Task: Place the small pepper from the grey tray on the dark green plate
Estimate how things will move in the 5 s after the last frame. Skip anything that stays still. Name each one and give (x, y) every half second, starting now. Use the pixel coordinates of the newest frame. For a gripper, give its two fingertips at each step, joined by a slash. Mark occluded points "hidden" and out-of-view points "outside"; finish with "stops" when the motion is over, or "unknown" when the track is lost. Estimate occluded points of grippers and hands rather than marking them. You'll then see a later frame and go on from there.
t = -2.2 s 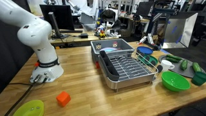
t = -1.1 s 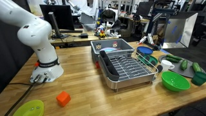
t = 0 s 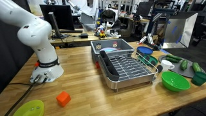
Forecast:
gripper: outside/(194, 45) outside/(194, 45) outside/(194, 41) outside/(191, 42) outside/(191, 43) (201, 48)/(185, 42) (200, 47)/(184, 42) (197, 48)/(183, 42) (187, 50)/(179, 44) (185, 50)/(177, 45) (181, 53)/(175, 47)

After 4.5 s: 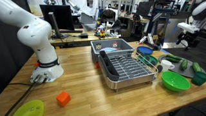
small green pepper: (173, 60) (173, 60) (173, 60) (173, 60) (173, 60) (173, 60) (172, 60) (172, 59) (168, 51) (159, 48) (151, 51)
gripper: (185, 50)/(177, 45) (181, 53)/(175, 48) (174, 57)/(170, 51) (173, 59)/(169, 54) (171, 61)/(167, 56) (172, 63)/(168, 59) (171, 62)/(169, 60) (170, 61)/(169, 60) (168, 53)/(166, 52) (157, 49)/(155, 47) (149, 52)/(147, 50)

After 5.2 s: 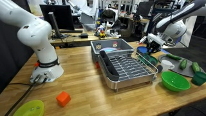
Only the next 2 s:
small green pepper: (149, 54) (149, 58) (148, 59) stops
gripper: (149, 55)/(147, 54) (148, 60)/(146, 59) (148, 61)/(145, 60) (150, 60)/(144, 57) (152, 58)/(144, 54)

